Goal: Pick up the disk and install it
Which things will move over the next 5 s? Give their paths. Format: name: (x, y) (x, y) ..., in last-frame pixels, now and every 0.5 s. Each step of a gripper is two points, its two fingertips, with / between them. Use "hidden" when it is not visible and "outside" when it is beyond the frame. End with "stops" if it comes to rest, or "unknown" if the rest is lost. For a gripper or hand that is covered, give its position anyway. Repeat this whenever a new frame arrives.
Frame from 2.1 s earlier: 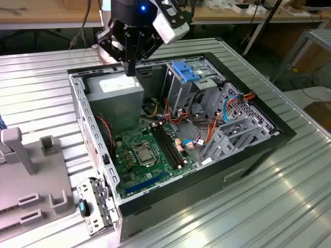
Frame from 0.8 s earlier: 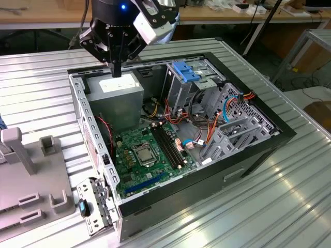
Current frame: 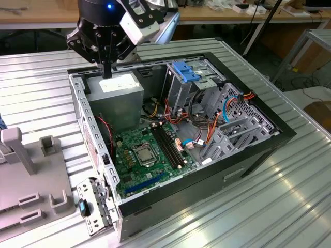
gripper: (110, 77)/(109, 77) (102, 78)/(102, 78) (95, 79)/(95, 79) (89, 80)/(89, 80) (74, 81)/(74, 81) (57, 83)/(57, 83) (44, 85)/(44, 85) (30, 87)/(30, 87) (17, 89)/(17, 89) outside outside

